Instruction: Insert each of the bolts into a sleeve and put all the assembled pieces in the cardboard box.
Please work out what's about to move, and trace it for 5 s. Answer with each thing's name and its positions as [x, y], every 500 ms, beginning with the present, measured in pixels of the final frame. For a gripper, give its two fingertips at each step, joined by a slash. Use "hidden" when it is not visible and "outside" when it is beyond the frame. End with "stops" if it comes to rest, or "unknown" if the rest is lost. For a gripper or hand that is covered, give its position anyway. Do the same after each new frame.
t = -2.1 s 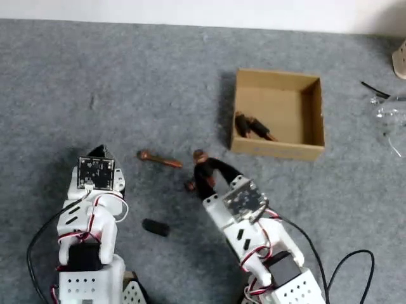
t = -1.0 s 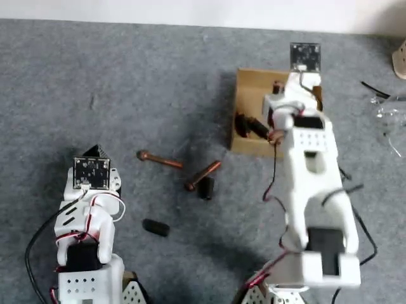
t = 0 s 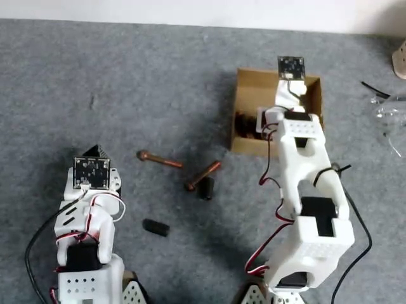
copper bolt: [202, 176] [202, 176] [202, 176] [202, 176] [202, 176] [195, 185] [192, 187] hidden hidden hidden hidden
left gripper: [96, 144]/[100, 146] [96, 144]/[100, 146] [96, 144]/[100, 146] [96, 144]/[100, 146] [96, 144]/[100, 146] [96, 144]/[100, 146] [96, 144]/[100, 146] [87, 145]/[90, 145] [77, 145]/[81, 145] stops
right gripper: [263, 122]/[284, 121] [234, 147]/[255, 138] [204, 172]/[225, 155] [199, 185]/[218, 165] [198, 190]/[215, 169] [197, 190]/[214, 172] [196, 187]/[214, 167] [190, 194]/[203, 173] [182, 203]/[189, 182] [175, 206]/[180, 185] [174, 205]/[179, 184]

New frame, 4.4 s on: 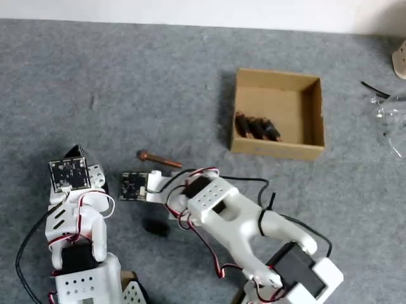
left gripper: [77, 145]/[81, 145] [76, 145]/[80, 145] [75, 145]/[79, 145] [75, 145]/[79, 145] [73, 146]/[77, 146] [68, 147]/[71, 147] [63, 148]/[66, 148] [61, 146]/[65, 146] [60, 146]/[64, 146] [56, 147]/[60, 147] [53, 148]/[56, 148]
right gripper: [176, 206]/[180, 186] [174, 205]/[179, 185] [173, 204]/[178, 184] [172, 196]/[184, 179] [169, 192]/[184, 177] [157, 202]/[172, 185] [149, 217]/[162, 199] [152, 225]/[165, 205] [155, 235]/[165, 215] [154, 235]/[163, 217] [154, 234]/[161, 219]

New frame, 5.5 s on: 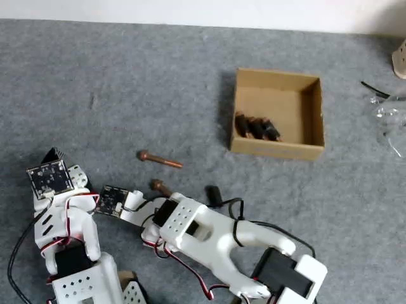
copper bolt: [159, 159] [159, 159] [159, 159] [159, 159] [159, 159] [159, 159] [159, 159] [159, 159] [159, 158] [161, 155] [161, 150]
black sleeve: hidden hidden [187, 177] [207, 179] [225, 177] [223, 167] stops
left gripper: [53, 148]/[56, 148] [59, 146]/[63, 146] [59, 146]/[63, 146] [68, 147]/[72, 146] [79, 148]/[84, 148] [112, 146]/[122, 146] [129, 151]/[145, 148] [136, 156]/[156, 151] [143, 160]/[161, 152] [141, 158]/[158, 147] [134, 154]/[152, 141]
right gripper: [155, 232]/[160, 220] [169, 212]/[177, 201] [184, 184]/[194, 175] [203, 184]/[214, 176] [219, 181]/[230, 174] [216, 170]/[229, 163] stops

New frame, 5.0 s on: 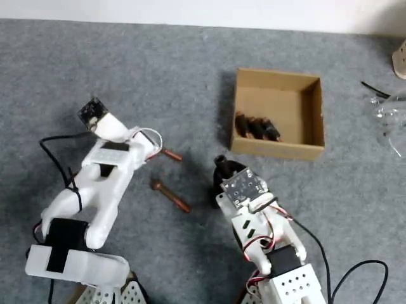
copper bolt: [161, 150] [161, 149] [160, 151] [157, 156] [155, 160] [149, 159] [143, 156] [139, 145] [139, 137] [151, 145] [163, 153]
black sleeve: [223, 166] [223, 166] [223, 166] [223, 166] [223, 166] [216, 167] [207, 169] [200, 174] [193, 179] stops
left gripper: [134, 154]/[152, 141] [135, 153]/[154, 141] [137, 152]/[153, 142] [141, 151]/[150, 145] [143, 151]/[150, 146] [138, 150]/[145, 145] [131, 148]/[140, 143] [127, 139]/[135, 133] [126, 132]/[134, 125] [139, 138]/[147, 131] [151, 144]/[160, 138]
right gripper: [216, 169]/[229, 162] [216, 169]/[229, 162] [216, 169]/[229, 162] [216, 169]/[229, 162] [216, 169]/[229, 162] [209, 170]/[221, 162] [200, 172]/[212, 163] [192, 178]/[204, 168] [187, 183]/[197, 173] stops

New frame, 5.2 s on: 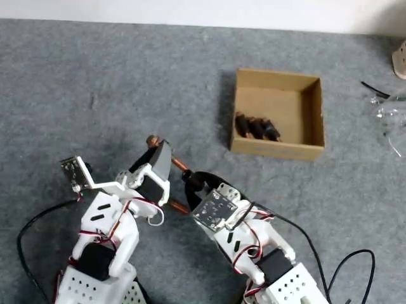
copper bolt: [168, 156] [170, 158] [171, 161] [178, 169] [186, 178] [198, 179] [212, 175] [227, 166] [248, 135] [268, 103] [266, 108]
black sleeve: [193, 181] [196, 180] [200, 179] [199, 182] [197, 185] [202, 182] [211, 174] [223, 163] [245, 133] [267, 103] [265, 95]
left gripper: [156, 147]/[165, 141] [158, 150]/[166, 143] [159, 152]/[168, 146] [164, 159]/[176, 153] [169, 167]/[186, 160] [156, 165]/[171, 160] [132, 156]/[141, 155] [113, 149]/[117, 150] stops
right gripper: [187, 184]/[197, 173] [189, 183]/[200, 172] [192, 182]/[203, 171] [191, 184]/[202, 173] [189, 186]/[199, 176] [194, 183]/[205, 173] [204, 176]/[215, 166] [216, 164]/[228, 155] [239, 133]/[252, 128] [263, 103]/[275, 101] [260, 97]/[273, 96]

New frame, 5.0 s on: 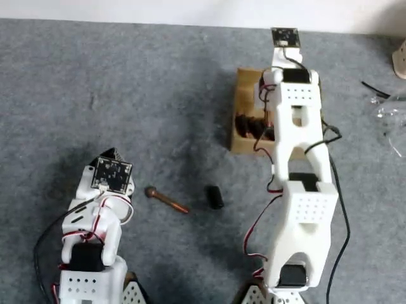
copper bolt: [266, 108] [251, 106] stops
black sleeve: [265, 95] [252, 101] stops
left gripper: [113, 148]/[117, 149] [113, 148]/[117, 149] [101, 147]/[105, 148] [90, 146]/[94, 147] [77, 145]/[81, 145] [67, 146]/[71, 146] stops
right gripper: [260, 97]/[273, 96] [254, 100]/[276, 99] [234, 132]/[256, 126] [215, 163]/[236, 153] [190, 194]/[209, 179] [162, 211]/[175, 193] [160, 203]/[174, 187] [186, 189]/[203, 175] [206, 186]/[225, 172] [210, 192]/[228, 179] [207, 199]/[224, 187]

